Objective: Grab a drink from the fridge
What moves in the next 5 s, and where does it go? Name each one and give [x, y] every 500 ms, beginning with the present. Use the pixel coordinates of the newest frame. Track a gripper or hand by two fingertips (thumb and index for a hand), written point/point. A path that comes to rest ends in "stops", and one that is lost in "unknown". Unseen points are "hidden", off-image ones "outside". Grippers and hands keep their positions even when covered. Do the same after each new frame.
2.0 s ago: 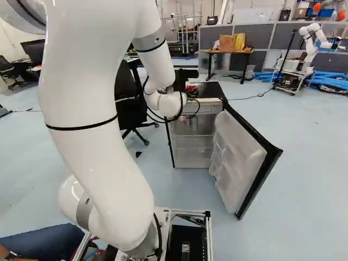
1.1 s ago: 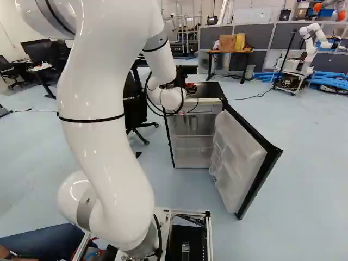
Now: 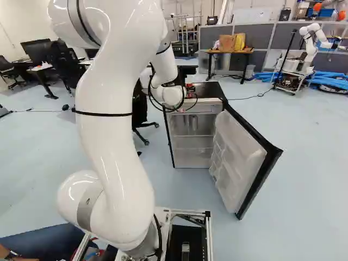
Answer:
robot gripper: [184, 87]/[192, 87] [184, 86]/[192, 86] [182, 86]/[194, 86] [178, 86]/[198, 86] [177, 87]/[198, 86] [179, 89]/[200, 89] [183, 91]/[206, 92] [190, 95]/[214, 98] [198, 98]/[223, 103] [206, 100]/[232, 107] [216, 99]/[242, 107]

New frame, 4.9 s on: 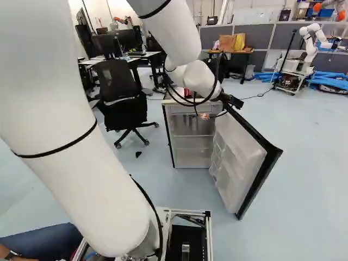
robot gripper: [213, 99]/[239, 107] [222, 98]/[249, 108] [230, 99]/[258, 111] [239, 102]/[266, 115] [246, 105]/[272, 121] [251, 108]/[276, 127] [255, 112]/[277, 133] [258, 116]/[279, 139] [260, 118]/[280, 143] [260, 119]/[280, 144] [259, 121]/[279, 146]

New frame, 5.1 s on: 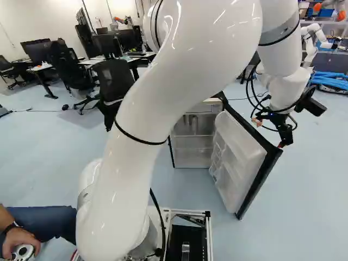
black mini fridge door: [245, 160] [245, 160] [244, 160] [237, 161] [229, 161] [220, 161] [211, 160] [206, 158] [203, 156] [200, 152] [197, 148]
robot gripper: [259, 122]/[279, 146] [257, 123]/[278, 148] [254, 125]/[276, 150] [249, 128]/[271, 154] [242, 130]/[264, 156] [233, 132]/[255, 157] [224, 134]/[245, 158] [214, 135]/[234, 158] [204, 136]/[224, 157] [193, 136]/[214, 155] [184, 135]/[206, 149]

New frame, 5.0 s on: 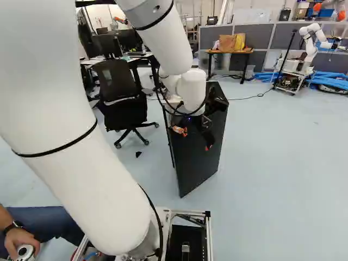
black mini fridge door: [197, 148] [196, 145] [195, 143] [195, 142] [194, 140] [194, 139] stops
robot gripper: [185, 135]/[207, 150] [178, 131]/[201, 142] [174, 128]/[197, 136] [171, 124]/[194, 130] [170, 121]/[192, 125] [168, 118]/[190, 120] [167, 116]/[189, 117] [167, 114]/[189, 115] stops

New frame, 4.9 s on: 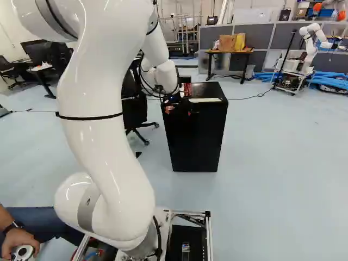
robot gripper: [167, 113]/[189, 114] [167, 111]/[190, 114] [169, 104]/[192, 105] [171, 94]/[194, 94] [172, 87]/[194, 87] [173, 86]/[195, 86] [174, 87]/[195, 87] stops

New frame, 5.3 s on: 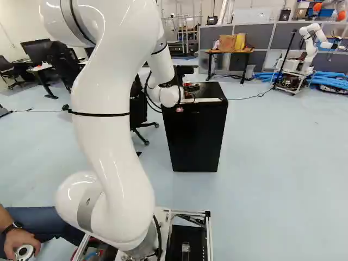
red soda can: [188, 89] [188, 89] [188, 89] [188, 89] [188, 89] [189, 89] [189, 88] [189, 83] stops
robot gripper: [177, 86]/[197, 86] [178, 86]/[198, 86] [179, 86]/[199, 86] [180, 86]/[199, 86] [181, 86]/[199, 86] [184, 86]/[194, 86] [184, 85]/[194, 85] [184, 80]/[194, 80] [184, 78]/[193, 78] stops
human hand: [11, 258]/[36, 256] [13, 258]/[36, 256] [13, 258]/[36, 255] [12, 258]/[36, 255] [11, 258]/[36, 255] [12, 258]/[36, 256] [11, 258]/[35, 256] [11, 258]/[36, 255] [13, 258]/[36, 256] [18, 260]/[36, 260] outside

